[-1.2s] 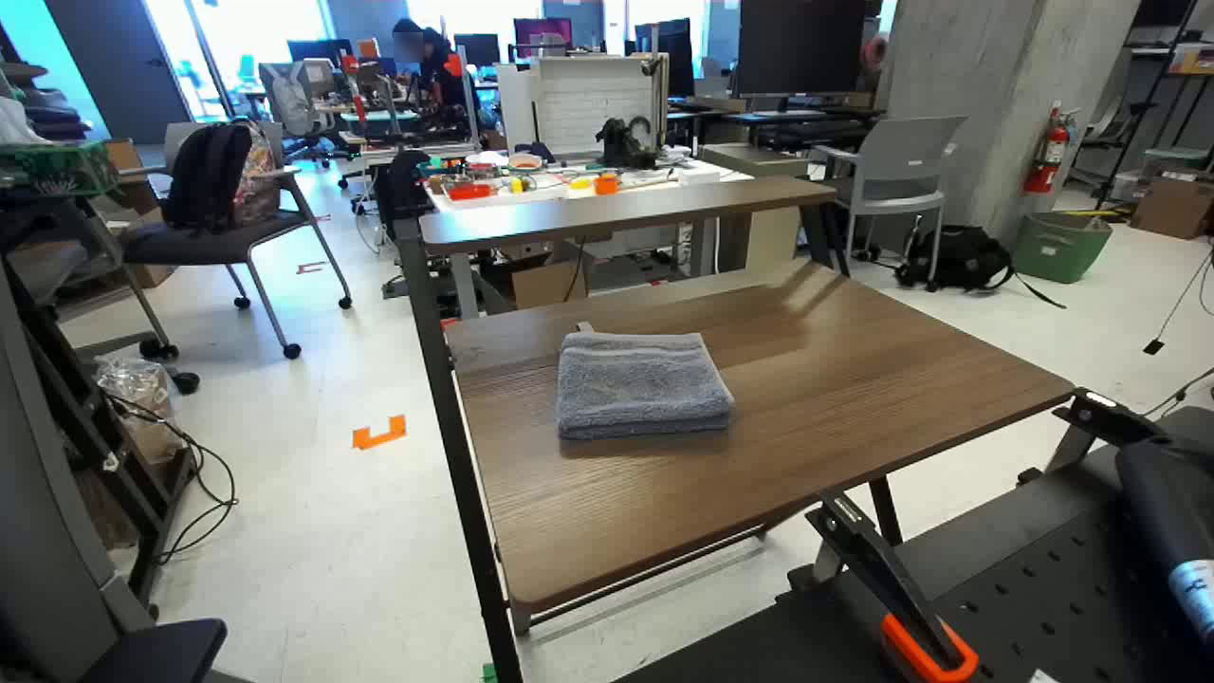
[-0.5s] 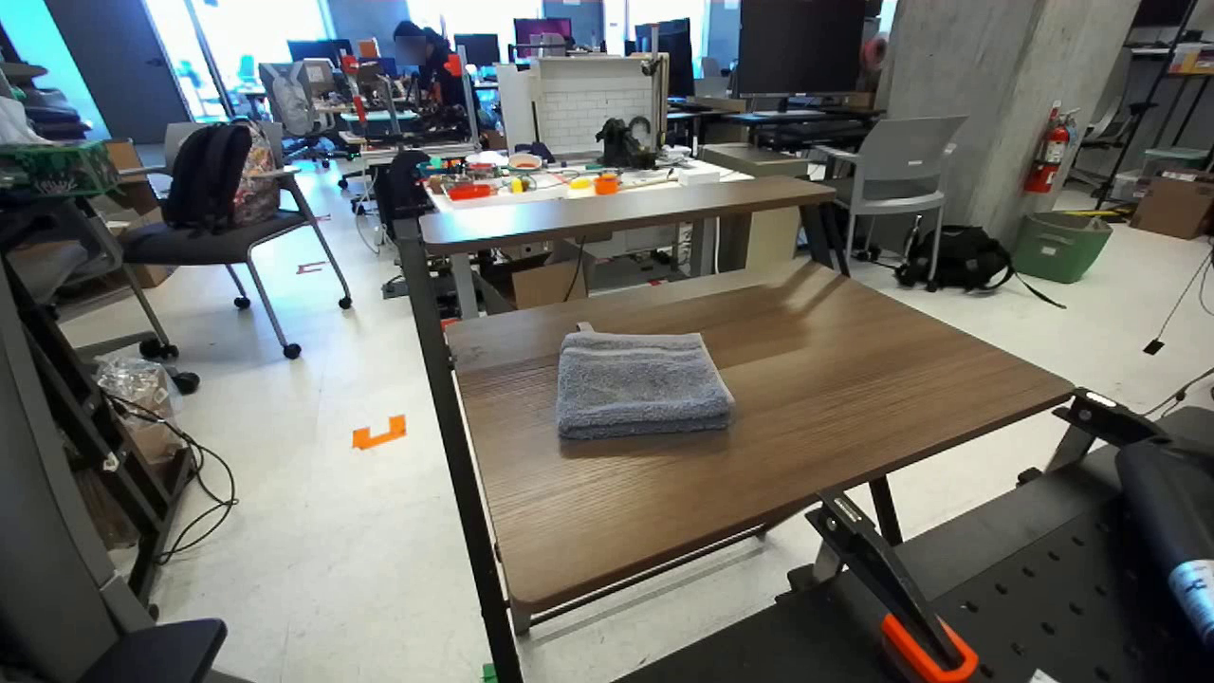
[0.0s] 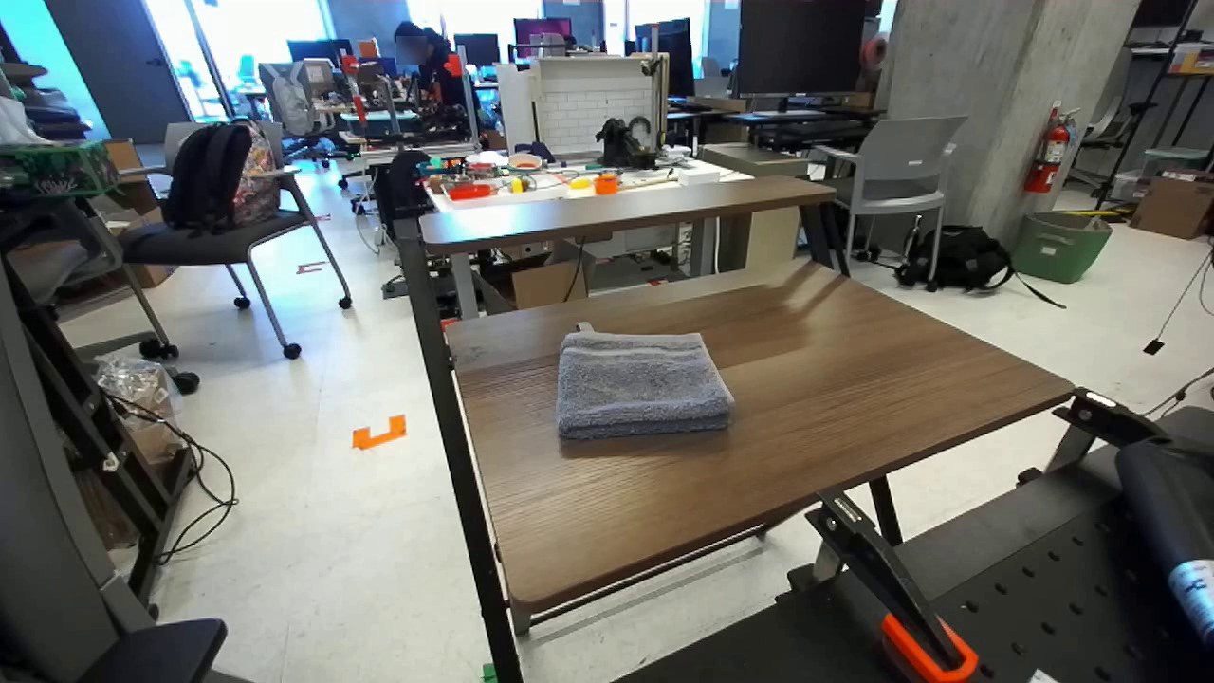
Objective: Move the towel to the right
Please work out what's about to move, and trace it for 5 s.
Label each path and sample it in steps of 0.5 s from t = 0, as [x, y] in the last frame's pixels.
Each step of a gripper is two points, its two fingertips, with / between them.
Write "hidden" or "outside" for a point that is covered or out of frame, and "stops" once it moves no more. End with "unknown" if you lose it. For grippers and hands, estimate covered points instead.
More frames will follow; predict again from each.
gripper: outside outside outside [718, 99]/[691, 141] [663, 200]/[650, 237] [651, 289]/[646, 327] [650, 321]/[648, 358] [617, 327]/[625, 366] [622, 317]/[639, 351] [624, 316]/[641, 350] [598, 349]/[629, 381]

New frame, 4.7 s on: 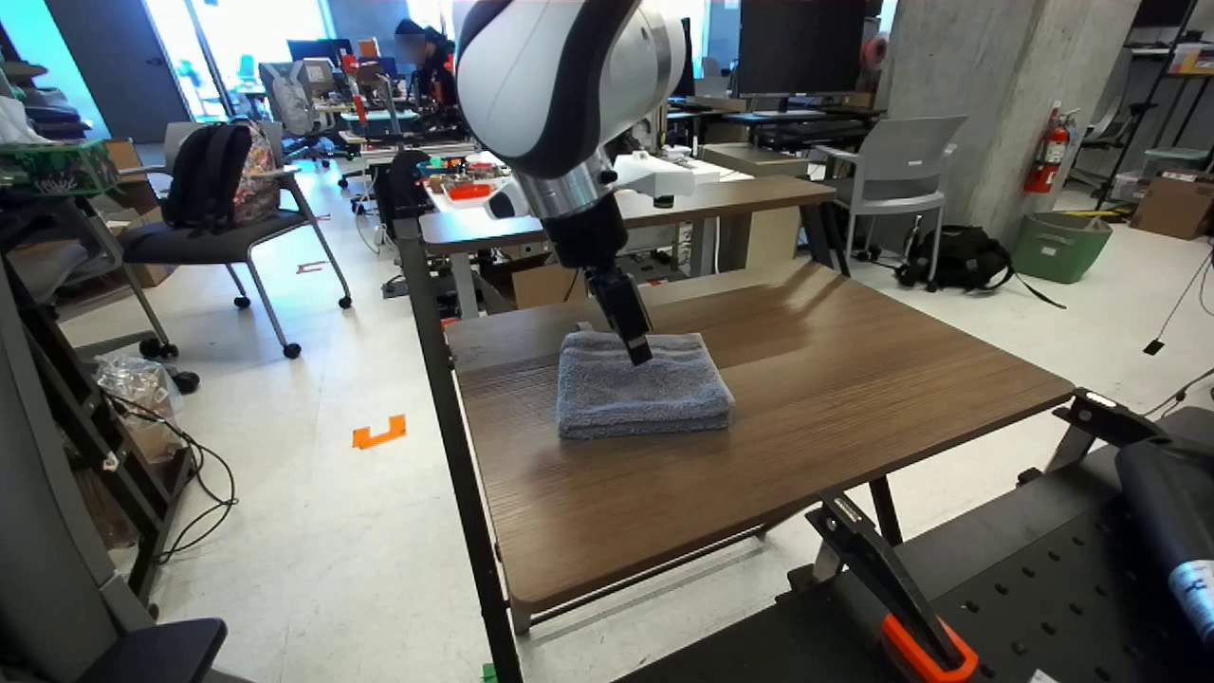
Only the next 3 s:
folded gray towel: [643, 383] [645, 380] [652, 370] [679, 359] [715, 352] [736, 349] [748, 346]
gripper: [619, 328]/[641, 360] [580, 361]/[614, 397] [585, 347]/[618, 387] [629, 336]/[660, 371] [672, 334]/[697, 364] [702, 330]/[722, 358] [718, 313]/[735, 343]

